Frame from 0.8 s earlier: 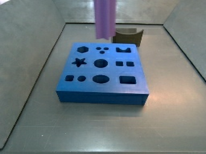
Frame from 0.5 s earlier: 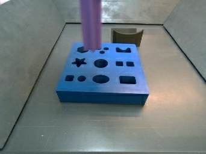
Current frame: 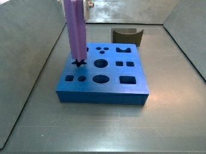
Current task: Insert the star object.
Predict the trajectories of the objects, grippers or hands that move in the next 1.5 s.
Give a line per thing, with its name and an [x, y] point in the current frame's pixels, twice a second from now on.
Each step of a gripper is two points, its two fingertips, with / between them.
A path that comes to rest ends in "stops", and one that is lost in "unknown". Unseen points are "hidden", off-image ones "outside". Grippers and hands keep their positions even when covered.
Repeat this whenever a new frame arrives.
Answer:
purple star peg: [77, 30] [76, 36] [77, 37] [77, 39]
robot gripper: [66, 18]/[86, 20] [66, 24]/[86, 28] [67, 27]/[86, 30] [68, 29]/[86, 32]

